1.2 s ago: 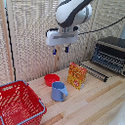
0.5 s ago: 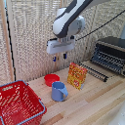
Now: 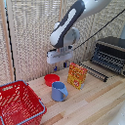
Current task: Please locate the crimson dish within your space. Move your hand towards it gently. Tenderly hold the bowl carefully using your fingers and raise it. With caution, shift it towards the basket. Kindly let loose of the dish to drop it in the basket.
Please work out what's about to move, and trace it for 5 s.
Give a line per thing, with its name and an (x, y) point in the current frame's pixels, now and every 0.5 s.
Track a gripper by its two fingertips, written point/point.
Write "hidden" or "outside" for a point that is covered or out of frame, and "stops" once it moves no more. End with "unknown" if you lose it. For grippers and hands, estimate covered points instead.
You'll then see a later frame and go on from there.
red plastic bowl: (52, 80) (52, 80) (52, 80) (52, 80) (51, 75) (49, 61) (42, 53) (30, 55) (18, 57) (10, 76) (12, 94)
gripper: (65, 67)/(57, 69) (63, 74)/(54, 77) (63, 79)/(55, 81) (61, 81)/(58, 82) (58, 75)/(58, 75) (57, 61)/(57, 61) (52, 46)/(52, 46) (42, 43)/(42, 44) (29, 55)/(29, 55) (22, 73)/(21, 73) (22, 86)/(21, 86)

